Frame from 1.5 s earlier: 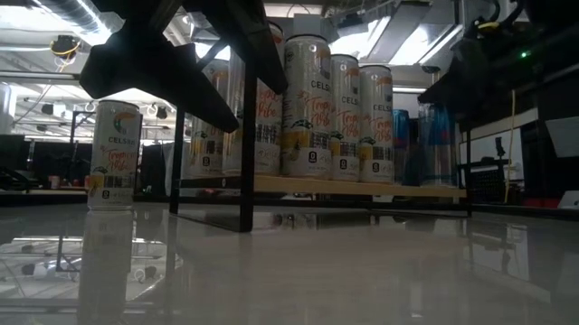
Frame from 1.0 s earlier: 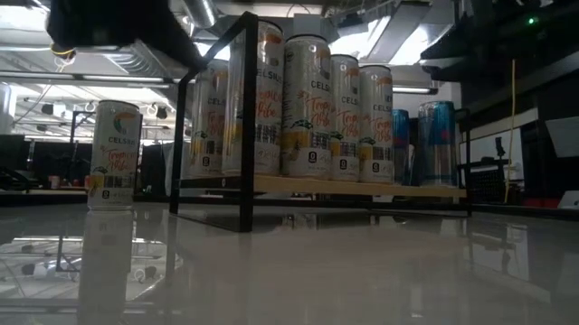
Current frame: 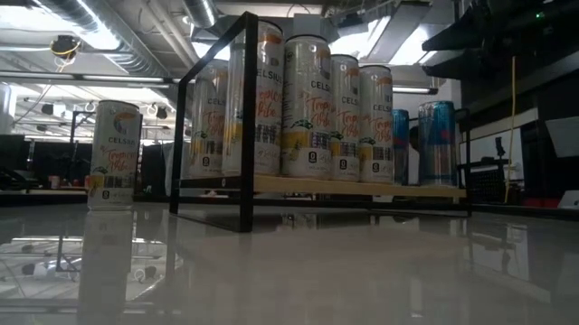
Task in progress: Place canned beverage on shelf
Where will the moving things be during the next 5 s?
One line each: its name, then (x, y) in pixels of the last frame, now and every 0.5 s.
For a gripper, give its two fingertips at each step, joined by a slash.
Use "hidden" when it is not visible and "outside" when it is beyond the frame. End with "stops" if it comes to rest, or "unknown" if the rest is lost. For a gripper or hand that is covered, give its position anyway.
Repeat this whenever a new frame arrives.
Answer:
white Celsius Tropical Vibe can: (114, 155) (114, 155) (114, 155) (114, 155) (114, 155) (114, 155) (114, 155) (117, 155) (121, 155) (121, 155) (103, 130)
robot's left gripper: outside (158, 35)/(182, 6) (124, 59)/(158, 53) (93, 97)/(129, 106) (97, 119)/(134, 130) (94, 135)/(131, 148) (110, 137)/(148, 146) (114, 139)/(144, 145) (118, 140)/(143, 144) (119, 138)/(143, 142) (119, 126)/(144, 125)
robot's right gripper: (421, 48)/(425, 72) (421, 48)/(425, 72) (421, 48)/(425, 72) (421, 48)/(425, 72) (421, 48)/(425, 72) (421, 47)/(425, 72) (421, 47)/(425, 72) (421, 47)/(425, 72) (422, 51)/(426, 75) (425, 66)/(430, 89) (419, 66)/(423, 90)

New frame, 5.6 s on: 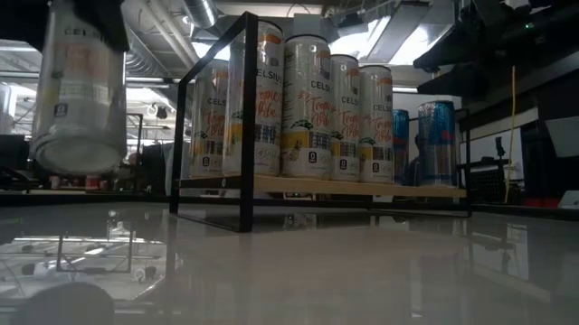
white Celsius Tropical Vibe can: (81, 79) (115, 84) (234, 35) (443, 6) (441, 28) (416, 74) (416, 100) (415, 125) (414, 128) (412, 132) (412, 133)
robot's left gripper: (91, 79)/(121, 54) (108, 105)/(141, 79) (188, 12)/outside outside (394, 1)/outside (390, 53)/(435, 26) (394, 100)/(439, 84) (392, 105)/(445, 86) (393, 104)/(448, 84) (393, 101)/(448, 79) (393, 74)/(447, 43)

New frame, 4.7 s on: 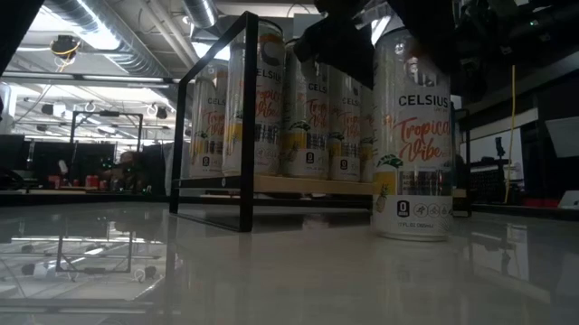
robot's left gripper: (394, 95)/(449, 71) (393, 68)/(446, 35) (385, 20)/outside outside outside outside outside outside outside stops
robot's right gripper: (415, 60)/(415, 88) (415, 60)/(415, 88) (420, 54)/(415, 85) (420, 54)/(415, 85) (438, 19)/(421, 65) outside/(448, 15) outside outside outside outside outside

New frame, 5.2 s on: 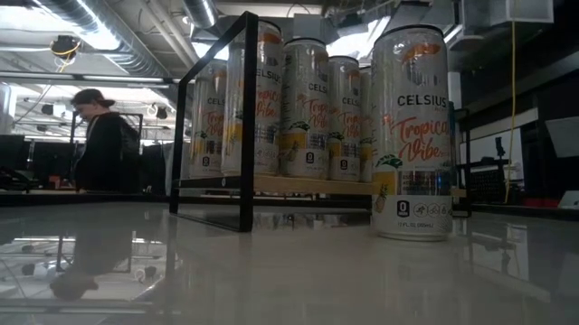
robot's right gripper: outside outside/(417, 7) outside/(425, 45) outside/(428, 44) outside/(432, 42) (383, 18)/(418, 73) (373, 38)/(410, 87) (372, 41)/(409, 89) (370, 33)/(405, 82) (368, 29)/(401, 79) (367, 74)/(401, 110)

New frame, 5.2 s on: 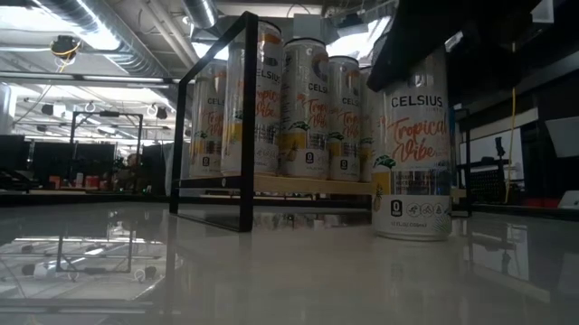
white Celsius Tropical Vibe can: (412, 133) (411, 133) (409, 131) (432, 122) (455, 114) (469, 110) (474, 110) (476, 110) (480, 110) stops
robot's left gripper: outside outside outside outside outside (336, 21)/outside (351, 34)/outside stops
robot's right gripper: (367, 85)/(401, 118) (373, 87)/(407, 123) (386, 95)/(402, 117) (455, 51)/(409, 96) (493, 1)/(413, 74) outside/(407, 77) (502, 8)/(410, 85) (505, 0)/(413, 80) outside/(441, 57) outside/(517, 68) outside/(534, 99)

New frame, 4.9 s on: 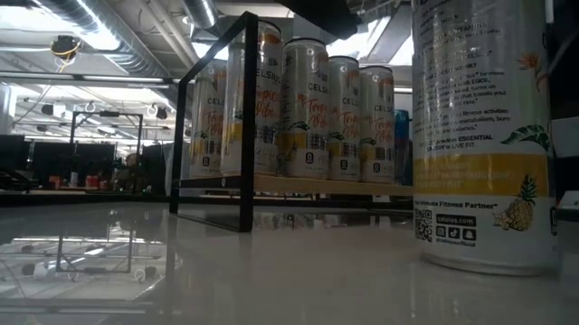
white Celsius Tropical Vibe can: (484, 110) (484, 110) (484, 110) (484, 111) (481, 113) (479, 112) (474, 111) (476, 108) (493, 101) (506, 95) (510, 85)
robot's left gripper: (353, 34)/outside (353, 34)/outside (355, 37)/outside (365, 49)/(437, 7) (368, 50)/(441, 8) (368, 50)/(441, 7) (347, 61)/(408, 31) (337, 66)/(392, 43) (344, 63)/(403, 36) (352, 63)/(414, 35) (361, 65)/(426, 36)
robot's right gripper: outside/(541, 94) (572, 41)/(500, 108) (568, 3)/(489, 83) outside/(475, 60) (493, 15)/(447, 84) (507, 4)/(444, 81) outside/(449, 81) outside/(452, 73) outside/(458, 62) outside/(450, 51) outside/(433, 46)

